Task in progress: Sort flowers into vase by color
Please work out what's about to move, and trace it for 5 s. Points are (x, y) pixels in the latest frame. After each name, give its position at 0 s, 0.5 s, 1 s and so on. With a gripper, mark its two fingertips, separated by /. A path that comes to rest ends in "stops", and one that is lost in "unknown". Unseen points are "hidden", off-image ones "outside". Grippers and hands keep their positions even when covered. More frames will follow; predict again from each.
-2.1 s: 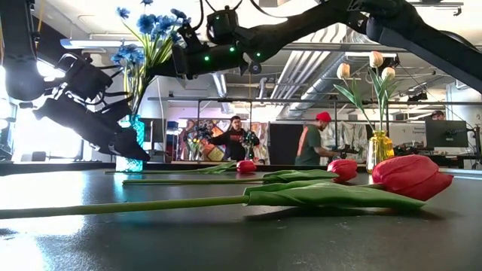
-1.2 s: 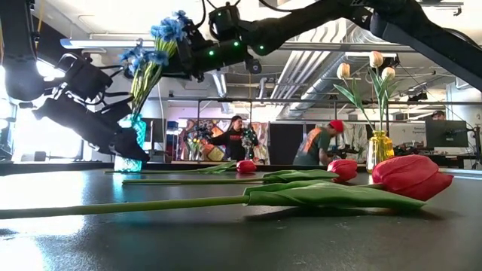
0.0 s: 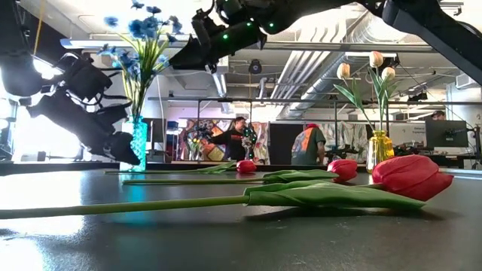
left gripper: (139, 163)/(130, 158) (136, 151)/(125, 149) (129, 156)/(123, 152) (123, 162)/(121, 154) (120, 162)/(120, 154) (126, 143)/(126, 138) (125, 130)/(124, 125) (111, 128)/(112, 122) (83, 120)/(97, 101) (75, 116)/(93, 94) (98, 121)/(107, 108)
right gripper: (169, 63)/(169, 59) (171, 62)/(168, 54) (192, 63)/(191, 56) (212, 63)/(214, 58) (233, 52)/(237, 50) (257, 13)/(262, 13) (299, 38)/(304, 37) (343, 79)/(349, 82) (380, 112)/(387, 114) (401, 131)/(410, 132) outside

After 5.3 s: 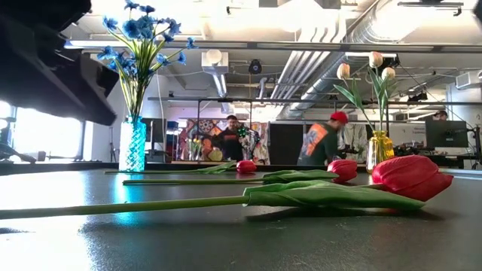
blue flower bunch: hidden hidden hidden hidden (380, 72) (332, 40) (298, 9) (270, 3) (258, 9) (264, 9) (277, 3)
red tulip: (301, 193) (301, 193) (301, 193) (278, 191) (279, 191) (285, 193) stops
left gripper: (111, 124)/(116, 117) (120, 127)/(125, 120) (120, 128)/(126, 120) (138, 110)/(125, 90) (183, 64)/(170, 35) outside outside outside outside outside outside
right gripper: outside outside outside outside (377, 66)/(380, 59) (325, 38)/(328, 32) outside outside outside outside outside

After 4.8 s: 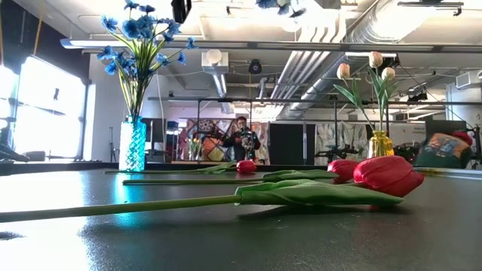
blue flower bunch: (277, 3) hidden hidden hidden hidden (188, 15) (197, 14) (206, 14) (183, 10) (159, 6) (143, 7)

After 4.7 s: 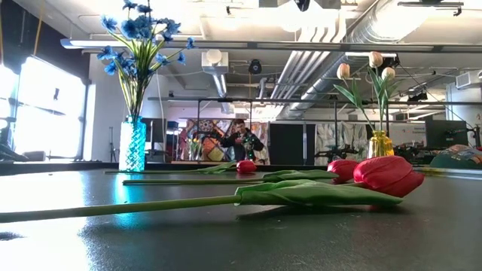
blue flower bunch: (149, 5) (139, 9) (134, 15) (137, 25) (140, 35) (140, 42) (137, 45) (136, 45) (137, 46) (138, 54) (138, 62)
left gripper: outside outside outside outside (145, 54)/(143, 51) (143, 58)/(141, 55) (139, 60)/(138, 57) (138, 57)/(136, 54) (138, 56)/(137, 53) (140, 62)/(139, 59) (142, 66)/(141, 63)
right gripper: outside (267, 3)/(266, 0) (265, 13)/(267, 2) (255, 34)/(254, 22) (244, 55)/(241, 43) (232, 74)/(229, 62) (214, 88)/(211, 77) (194, 103)/(192, 92) (161, 113)/(156, 104) (152, 119)/(146, 111) (150, 122)/(144, 115)

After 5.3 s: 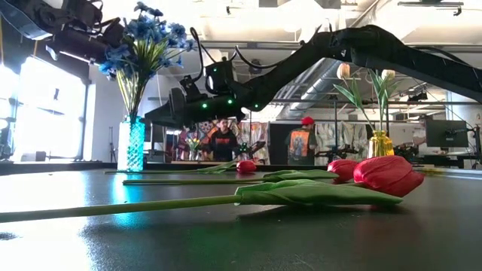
left gripper: (143, 66)/(142, 63) (143, 69)/(142, 66) (143, 72)/(142, 69) (140, 64)/(138, 60) (138, 59)/(136, 53) (138, 57)/(136, 51) (137, 48)/(134, 42) (135, 45)/(132, 39) (133, 41)/(131, 34) (133, 29)/(131, 22) (133, 18)/(131, 11)
right gripper: (150, 122)/(144, 115) (143, 121)/(144, 116) (136, 120)/(144, 117) (147, 122)/(147, 116) (153, 123)/(148, 116) (153, 123)/(148, 117) (153, 123)/(148, 117) (157, 120)/(152, 113) (160, 118)/(155, 110) (166, 108)/(162, 100) (188, 82)/(186, 74)

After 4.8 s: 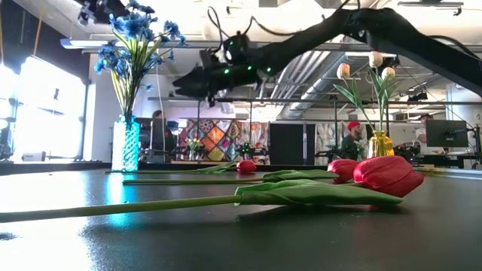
left gripper: (133, 18)/(131, 11) outside outside outside outside (251, 10)/(249, 7) (256, 42)/(261, 33) (255, 98)/(264, 92) (237, 149)/(246, 145) (227, 162)/(236, 160) (220, 165)/(230, 165)
right gripper: (175, 92)/(172, 83) (209, 68)/(206, 61) (237, 44)/(234, 37) (260, 32)/(257, 25) (276, 37)/(272, 30) (282, 42)/(277, 35) (298, 51)/(294, 45) (305, 56)/(301, 50) stops

